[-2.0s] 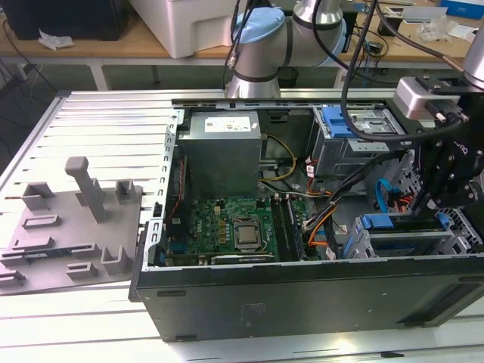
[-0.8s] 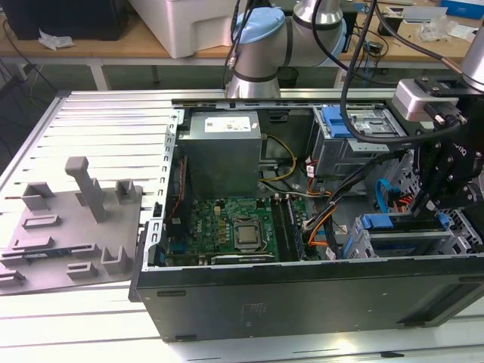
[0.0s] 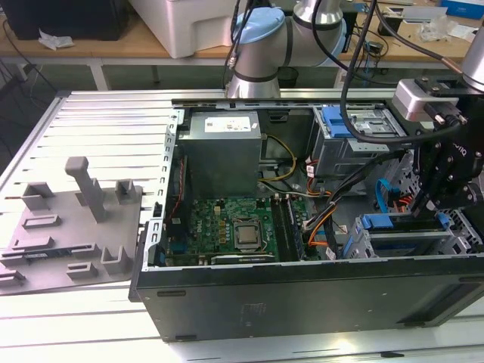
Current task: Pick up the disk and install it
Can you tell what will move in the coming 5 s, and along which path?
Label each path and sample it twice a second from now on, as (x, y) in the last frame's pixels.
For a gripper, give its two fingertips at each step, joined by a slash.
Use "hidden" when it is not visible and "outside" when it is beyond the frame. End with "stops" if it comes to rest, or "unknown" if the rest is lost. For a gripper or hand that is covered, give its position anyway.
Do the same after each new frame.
gripper: (420, 211)/(422, 215) (419, 210)/(422, 215) (417, 207)/(424, 218) (416, 197)/(423, 209) (415, 184)/(422, 194) (412, 183)/(419, 194) (412, 183)/(419, 194) (412, 183)/(419, 194) (410, 183)/(417, 194) (406, 181)/(412, 192) (405, 177)/(411, 188)

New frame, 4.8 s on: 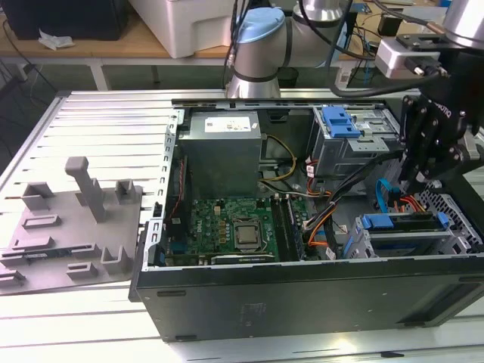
gripper: (407, 178)/(414, 189) (402, 177)/(408, 188) (397, 178)/(404, 188) (392, 178)/(399, 189) (395, 179)/(401, 190) (396, 179)/(402, 190) (396, 179)/(402, 190) (395, 181)/(401, 192) (395, 184)/(401, 194) (392, 185)/(399, 196) (391, 187)/(397, 198)

